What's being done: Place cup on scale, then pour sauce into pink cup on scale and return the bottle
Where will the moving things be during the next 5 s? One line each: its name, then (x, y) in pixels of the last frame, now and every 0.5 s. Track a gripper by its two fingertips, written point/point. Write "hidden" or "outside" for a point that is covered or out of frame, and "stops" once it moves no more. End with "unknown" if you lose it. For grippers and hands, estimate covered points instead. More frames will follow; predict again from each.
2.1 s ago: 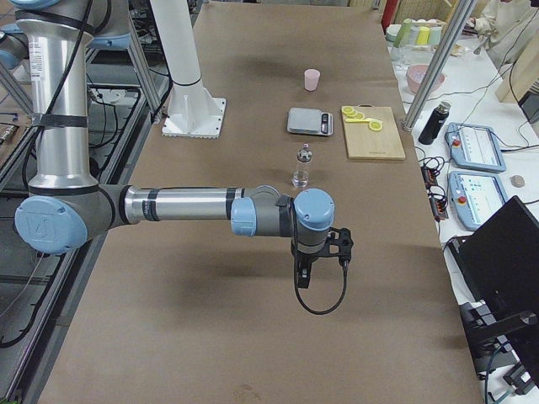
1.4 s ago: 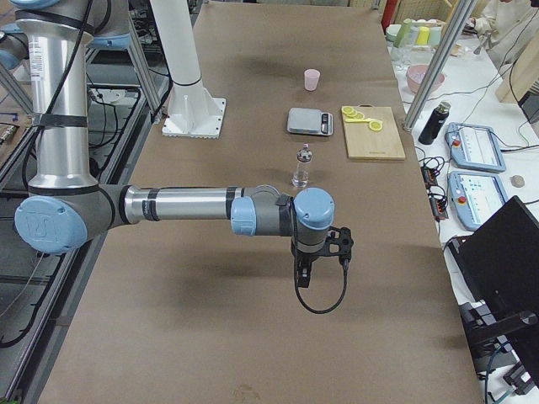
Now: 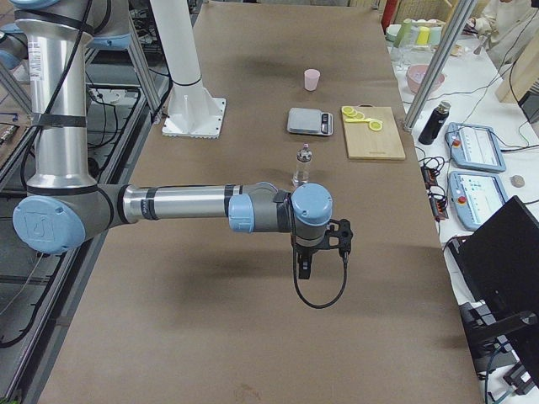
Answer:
robot's left gripper: outside/(309, 3) outside/(317, 6) (314, 25)/(316, 33) (306, 57)/(309, 65) (306, 64)/(309, 73) (308, 69)/(311, 77) (309, 74)/(310, 77) (308, 75)/(309, 78) (312, 74)/(312, 74) (318, 69)/(318, 69) (312, 79)/(312, 80)
robot's right gripper: (305, 242)/(304, 272) (307, 240)/(307, 270) (309, 234)/(310, 264) (311, 232)/(313, 262) (313, 231)/(314, 261) (313, 231)/(314, 261) (313, 232)/(315, 261) (313, 232)/(315, 262) (318, 227)/(320, 257) (325, 215)/(329, 245) (326, 210)/(331, 239)

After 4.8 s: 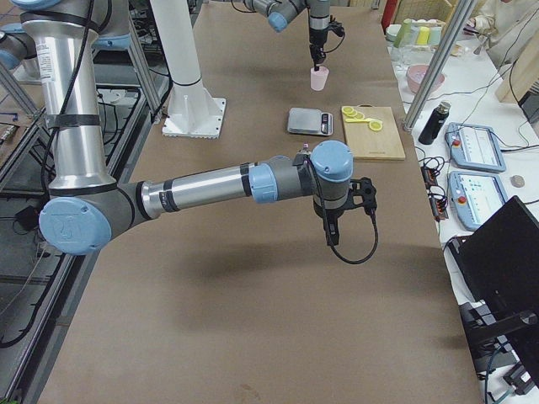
pink cup: (319, 78) (313, 95) (309, 106) (309, 109) hidden hidden (307, 109) stops
robot's left gripper: (315, 74)/(315, 74) (307, 92)/(307, 92) (306, 102)/(306, 102) (304, 105)/(304, 105) (303, 98)/(308, 105) (306, 77)/(313, 86) (307, 70)/(313, 79) stops
robot's right gripper: (326, 212)/(331, 241) (326, 208)/(331, 237) (326, 207)/(331, 235) (326, 207)/(331, 235) (329, 198)/(334, 226) (324, 160)/(329, 185) (302, 125)/(308, 145) (283, 113)/(288, 130) (275, 125)/(281, 140) (279, 145)/(286, 161) (284, 159)/(291, 175)

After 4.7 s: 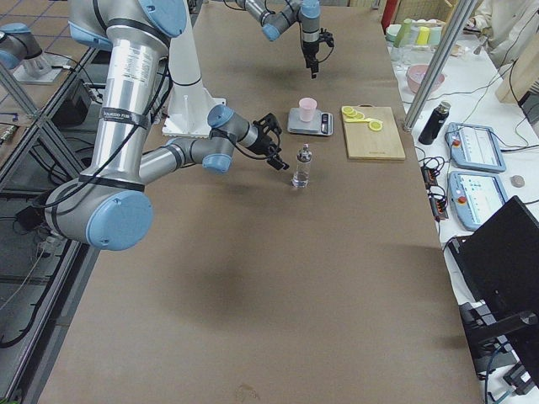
clear glass sauce bottle: (302, 167) (302, 167) (302, 167) (302, 167) (302, 167) (309, 159) (316, 152) (322, 140) (324, 128) (324, 124) (323, 121)
robot's left gripper: (307, 72)/(312, 82) (308, 73)/(313, 82) (309, 74)/(314, 84) (309, 74)/(314, 84) (309, 75)/(314, 85) (310, 75)/(315, 85) (310, 75)/(315, 84) (314, 71)/(318, 80) (316, 67)/(320, 77) stops
robot's right gripper: (281, 152)/(288, 168) (286, 161)/(293, 176) (290, 162)/(298, 177) (295, 164)/(303, 179) (300, 161)/(309, 176) (304, 162)/(312, 175) (316, 157)/(322, 166) (327, 139)/(334, 144) (325, 129)/(333, 128) (324, 130)/(330, 121) (325, 122)/(330, 110)

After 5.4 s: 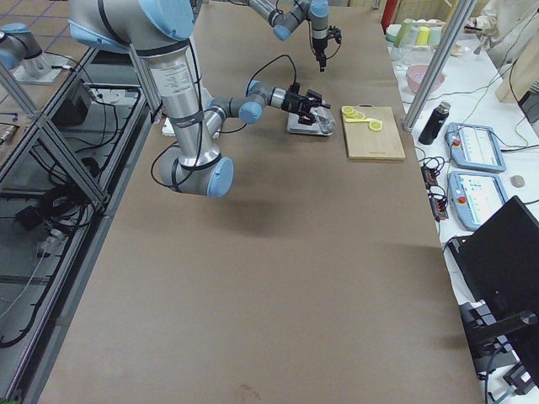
clear glass sauce bottle: (323, 118) (323, 118) (323, 118) (324, 118) (327, 121) (329, 123) (332, 126) (331, 155) (330, 183) (328, 196) (323, 191)
robot's right gripper: (326, 123)/(331, 110) (326, 123)/(330, 109) (326, 122)/(330, 108) (327, 122)/(330, 107) (327, 120)/(330, 107) (327, 120)/(332, 111) (334, 130)/(342, 125) (338, 148)/(346, 151) (337, 179)/(343, 189) (335, 200)/(339, 213) (332, 188)/(335, 202)

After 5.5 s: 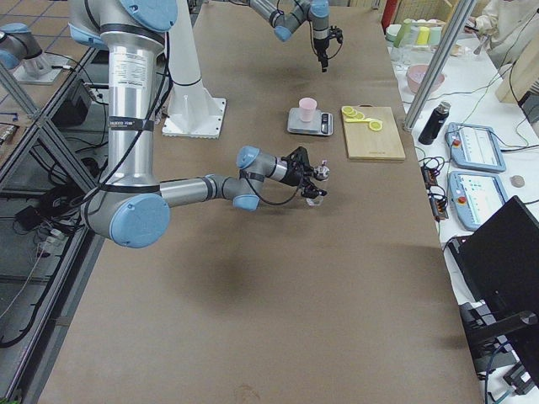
robot's right gripper: (324, 182)/(327, 195) (321, 180)/(324, 193) (317, 179)/(320, 192) (316, 179)/(318, 192) (315, 180)/(318, 192) (315, 180)/(318, 192) (312, 172)/(317, 189) (310, 173)/(315, 191) (301, 167)/(306, 186) (290, 155)/(295, 175) (314, 155)/(319, 179)

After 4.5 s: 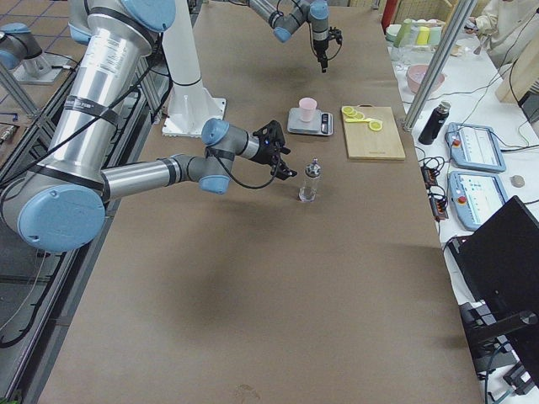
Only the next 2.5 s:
robot's left gripper: (318, 66)/(322, 76) (318, 65)/(322, 75) (323, 54)/(327, 63) (334, 22)/(336, 32) (327, 5)/(330, 14) outside/(322, 4)
robot's right gripper: (291, 155)/(297, 175) (317, 156)/(322, 181) (319, 195)/(323, 220) (309, 244)/(312, 271) (303, 255)/(302, 284) (301, 258)/(300, 287)

